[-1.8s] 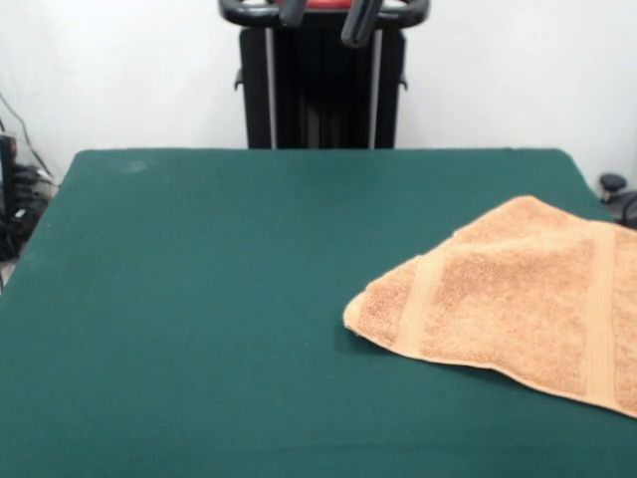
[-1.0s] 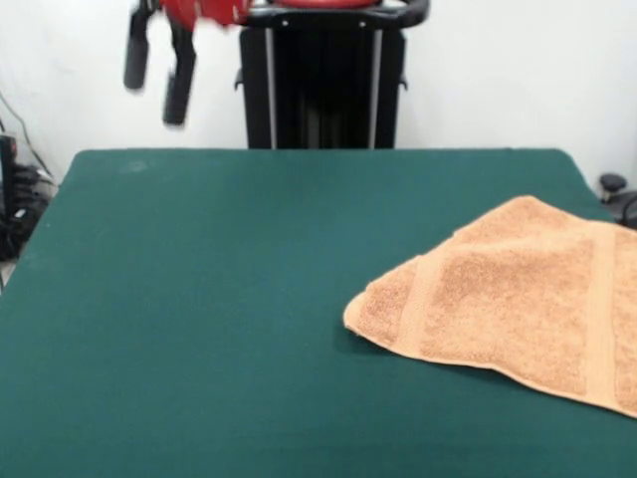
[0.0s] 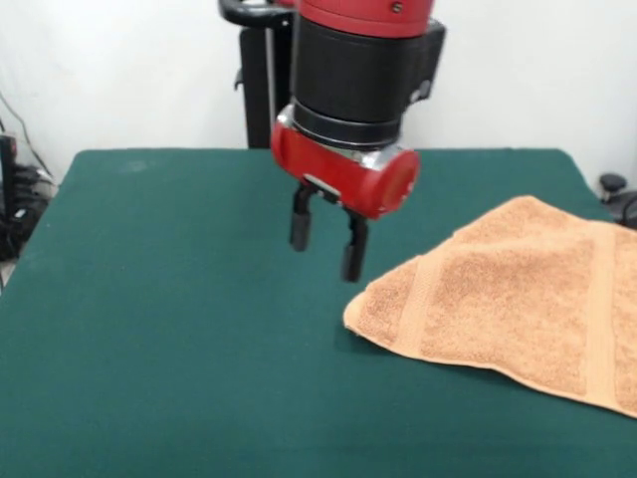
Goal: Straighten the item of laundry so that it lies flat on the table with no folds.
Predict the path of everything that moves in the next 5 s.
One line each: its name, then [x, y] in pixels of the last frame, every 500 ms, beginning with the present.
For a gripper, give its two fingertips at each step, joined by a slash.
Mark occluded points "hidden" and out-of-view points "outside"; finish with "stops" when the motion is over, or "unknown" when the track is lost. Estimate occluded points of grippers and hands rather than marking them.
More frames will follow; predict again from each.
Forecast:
gripper: [343, 277]/[307, 253] [408, 273]/[368, 250] [464, 291]/[423, 270] [465, 321]/[429, 300] [440, 331]/[408, 311] [422, 334]/[422, 334] [383, 334]/[383, 334] [271, 326]/[262, 316] [309, 327]/[285, 303] [363, 323]/[336, 301] [369, 332]/[342, 310]

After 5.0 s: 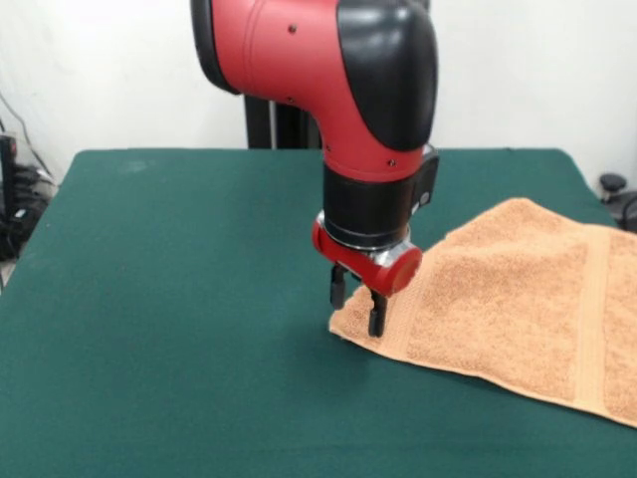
orange towel: [518, 310] [518, 310] [517, 310] [517, 311] [500, 311] [418, 305] [327, 291] [301, 291] [297, 301] stops
gripper: [369, 331]/[342, 310] [368, 338]/[341, 317] [359, 331]/[355, 328] [356, 330]/[356, 330] [348, 327]/[348, 327] [235, 285]/[235, 285] [168, 214]/[168, 214] [143, 202]/[143, 202] [142, 219]/[120, 196] [169, 229]/[145, 207] [209, 259]/[180, 238]

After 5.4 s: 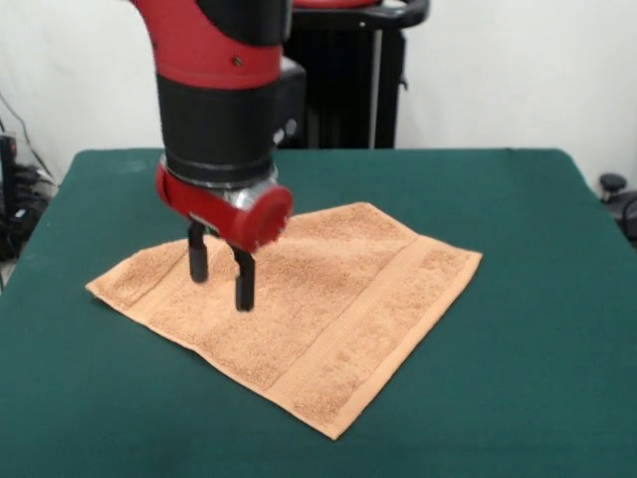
orange towel: [297, 301] [297, 301] [297, 301] [297, 302] [297, 304] [299, 306] [300, 308] [301, 313] [312, 358] [324, 408] [337, 427]
gripper: [236, 305]/[205, 283] [266, 364]/[234, 342] [304, 368]/[272, 348] [352, 374]/[318, 355] [352, 403]/[317, 384] [344, 402]/[329, 395] [338, 400]/[338, 400] [340, 412]/[340, 412] outside outside outside

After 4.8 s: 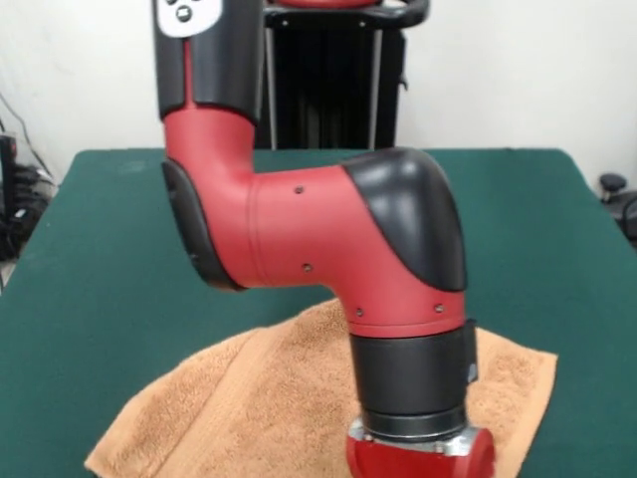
orange towel: [328, 423] [350, 432] [374, 439] [387, 441] [395, 438] [407, 425] [408, 418] stops
gripper: outside outside outside outside outside outside outside/[561, 475] [591, 447]/[541, 428] [566, 383]/[521, 365] [530, 332]/[488, 314] [461, 314]/[426, 296]

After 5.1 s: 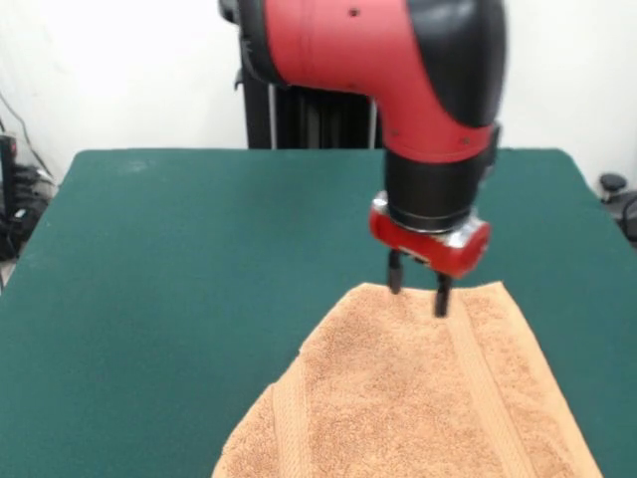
orange towel: [408, 418] [408, 418] [408, 418] [408, 418] [407, 417] [402, 409] [364, 386] [317, 362] [310, 356] [314, 360] [320, 369]
gripper: [448, 314]/[414, 295] [363, 320]/[336, 300] [354, 330]/[328, 311] [351, 326]/[350, 326] [351, 325]/[350, 324] [352, 298]/[351, 298] [293, 285]/[293, 284] [229, 268]/[229, 268] [241, 232]/[241, 231] [267, 239]/[267, 239] [315, 312]/[315, 312]

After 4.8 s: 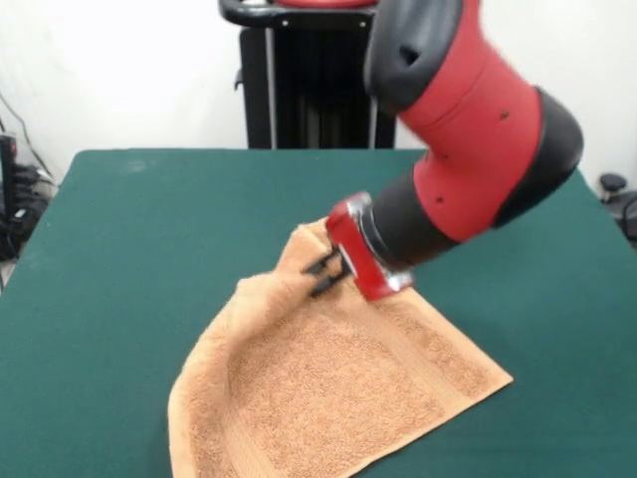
orange towel: [320, 367] [320, 370] [320, 372] [322, 379] [349, 402] [365, 416] [372, 419] [393, 419] [400, 417] [411, 419] [438, 418]
gripper: [306, 290]/[306, 290] [314, 317]/[314, 317] [316, 320]/[316, 320] [323, 324]/[323, 324] [354, 340]/[353, 340] [378, 355]/[378, 354] [390, 357]/[389, 357] [426, 347]/[425, 347] [437, 320]/[437, 319] [461, 351]/[461, 351] [508, 385]/[507, 384]

